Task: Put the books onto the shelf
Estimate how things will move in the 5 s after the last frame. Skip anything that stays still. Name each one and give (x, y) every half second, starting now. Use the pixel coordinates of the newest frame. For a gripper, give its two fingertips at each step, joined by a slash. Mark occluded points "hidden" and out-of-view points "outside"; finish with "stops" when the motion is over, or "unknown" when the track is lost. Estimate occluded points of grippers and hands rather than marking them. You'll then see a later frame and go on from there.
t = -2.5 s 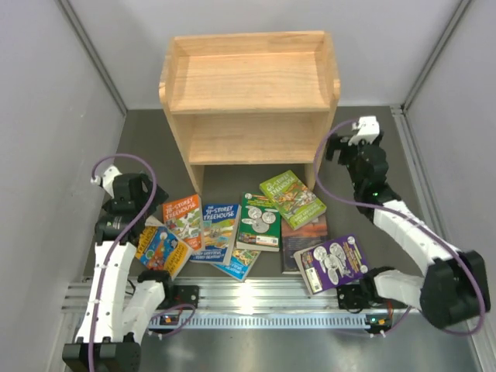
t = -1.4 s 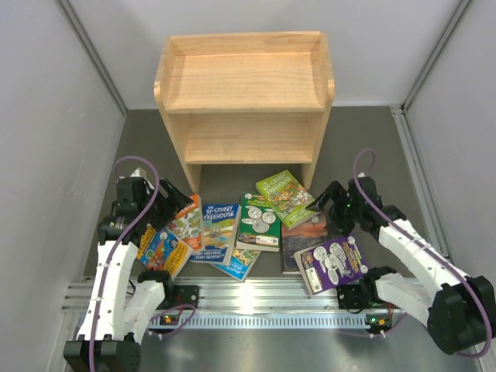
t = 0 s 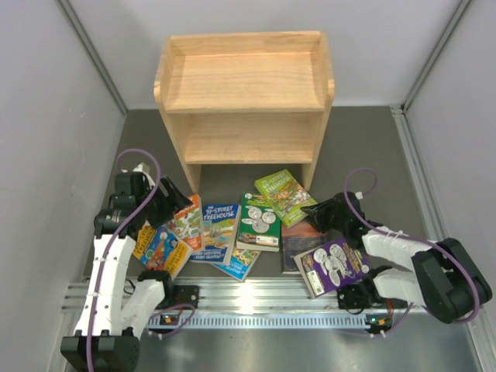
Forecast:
lime green book: (286, 198) (295, 194) (303, 191) (307, 182) (298, 167) (285, 169) (273, 174) (274, 164) (277, 151) (282, 148) (284, 144)
robot's left gripper: (174, 216)/(191, 203) (181, 209)/(197, 196) (241, 213)/(262, 200) (283, 198)/(306, 184) (282, 185)/(300, 167) (294, 169)/(298, 164) (267, 184)/(274, 182) (275, 177)/(283, 179) (273, 163)/(281, 165) (279, 158)/(287, 159) (279, 157)/(287, 158)
robot's right gripper: (303, 210)/(304, 214) (308, 201)/(310, 205) (319, 193)/(321, 197) (326, 189)/(327, 193) (320, 178)/(320, 181) (319, 180)/(318, 183) (320, 182)/(320, 197) (335, 195)/(340, 210) (344, 201)/(351, 217) (346, 202)/(354, 220) (352, 203)/(360, 220)

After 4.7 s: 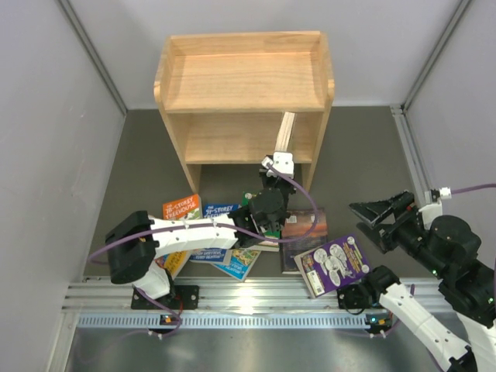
lime green book: (284, 146) (289, 139) (305, 127) (298, 119) (299, 110) (292, 107) (271, 109) (249, 113) (240, 124) (236, 129) (236, 129)
wooden shelf: (245, 104) (247, 101) (252, 97) (252, 97) (255, 92) stops
robot's left gripper: (279, 158)/(286, 159) (286, 153)/(293, 153) (293, 147)/(300, 148) (288, 137)/(295, 138) (292, 124)/(300, 124) (287, 117)/(294, 116) (265, 110)/(272, 108) (241, 111)/(254, 105) (221, 115)/(250, 104) (190, 135)/(223, 128) (203, 160)/(231, 151)
robot's right gripper: (350, 204)/(358, 221) (353, 203)/(361, 220) (356, 201)/(364, 219) (359, 201)/(367, 219) (366, 205)/(373, 223) (376, 206)/(381, 223) (378, 204)/(382, 221) (374, 203)/(377, 221) (370, 204)/(374, 221) (364, 202)/(369, 218) (345, 201)/(357, 214)

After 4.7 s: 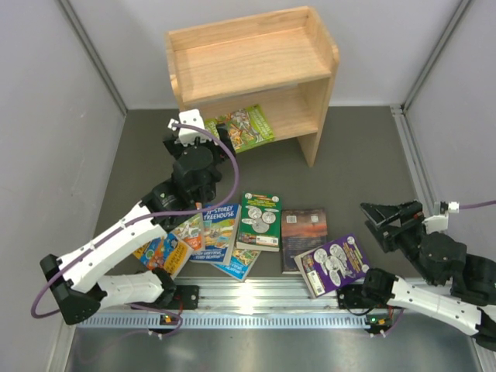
lime green book: (236, 129) (236, 129) (236, 129) (236, 130) (226, 132) (216, 134) (210, 136) stops
wooden shelf: (253, 89) (253, 89) (253, 89) (252, 89) (242, 91) (231, 92) (224, 94) stops
robot's left gripper: (189, 139)/(222, 132) (211, 167)/(235, 155) (201, 129)/(232, 122) (172, 134)/(204, 130) (156, 122)/(184, 115) (165, 108)/(168, 107) (139, 124)/(165, 113) (160, 154)/(186, 143) (171, 172)/(198, 164) (175, 170)/(202, 162) (184, 172)/(213, 167)
robot's right gripper: (362, 204)/(367, 219) (336, 203)/(350, 214) (332, 208)/(347, 216) (336, 207)/(350, 216) (333, 207)/(347, 216) (333, 207)/(347, 216) (299, 210)/(321, 211) (269, 222)/(290, 228) (256, 229)/(276, 237) (262, 227)/(283, 234) (259, 228)/(279, 235)

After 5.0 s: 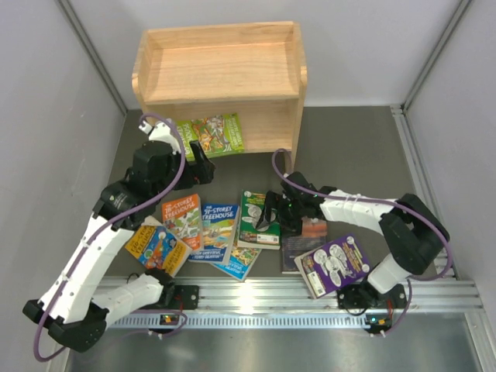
dark green book: (260, 220) (255, 216) (270, 213) (242, 161) (232, 133) (218, 119) (204, 131) (204, 127) (204, 132) stops
robot's left gripper: (184, 172)/(213, 167) (177, 179)/(206, 172) (190, 184)/(219, 180) (168, 165)/(199, 158) (154, 169)/(185, 160) (146, 177)/(175, 170) (125, 184)/(153, 180) (114, 185)/(143, 185) (109, 182)/(137, 184) (102, 182)/(131, 184) (104, 183)/(134, 185)
robot's right gripper: (258, 228)/(279, 235) (259, 231)/(268, 234) (278, 227)/(281, 228) (249, 178)/(252, 179) (228, 143)/(230, 146) (208, 124)/(210, 127) (189, 144)/(191, 148) (187, 138)/(189, 142) (177, 130)/(189, 152) (175, 145)/(188, 167) (187, 146)/(192, 154)

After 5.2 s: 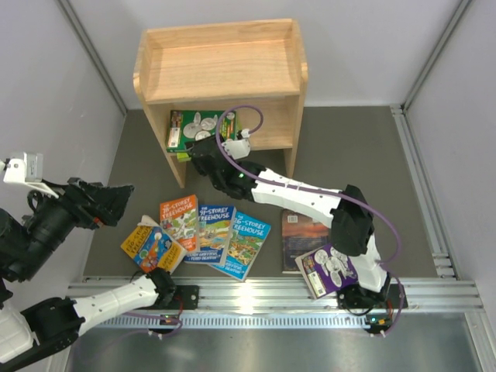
lime green book: (208, 136) (208, 136) (205, 131) stops
yellow book: (154, 247) (154, 247) (154, 247) (154, 247) (154, 247) (153, 248) (150, 249) (145, 251) (164, 240) (184, 228) (217, 211)
robot's left gripper: (103, 183)/(132, 184) (108, 183)/(139, 184) (107, 183)/(139, 183) (111, 183)/(144, 184) (122, 188)/(154, 190) (119, 194)/(149, 195) (116, 193)/(145, 193) (116, 194)/(145, 194) (125, 197)/(155, 198) (127, 196)/(157, 198) (169, 174)/(199, 184)
robot's right gripper: (188, 144)/(192, 151) (191, 150)/(198, 158) (183, 143)/(188, 149) (179, 143)/(185, 150) (166, 181)/(181, 188) (162, 226)/(183, 231) (155, 247)/(178, 249) (151, 262)/(172, 260) (162, 273)/(168, 272) (188, 256)/(192, 255) (239, 234)/(243, 233)

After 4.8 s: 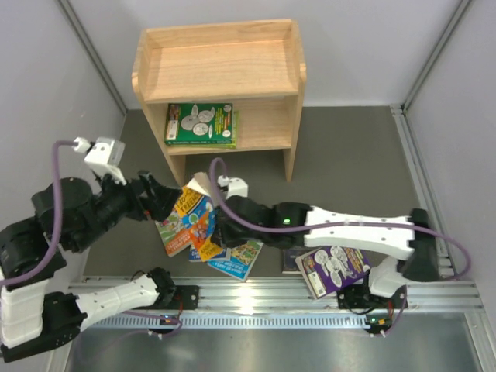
yellow book: (201, 218) (253, 197) (279, 191) (281, 193) (269, 189) (248, 174) (242, 148) (208, 127) (193, 120) (197, 119) (199, 123)
robot's left gripper: (150, 183)/(181, 189) (216, 182)/(238, 195) (246, 190)/(267, 198) (250, 181)/(269, 186) (268, 176)/(272, 176) (227, 174)/(230, 172) (235, 147)/(238, 144) (197, 125)/(197, 121) (183, 123)/(182, 118) (185, 119)/(184, 111) (186, 134)/(183, 106)
robot's right gripper: (215, 238)/(219, 237) (276, 215)/(279, 215) (277, 217)/(279, 217) (283, 221)/(284, 221) (282, 212)/(287, 215) (288, 201)/(296, 202) (288, 198)/(296, 200) (291, 206)/(297, 208) (291, 210)/(296, 212) (290, 210)/(295, 213) (288, 206)/(293, 209)

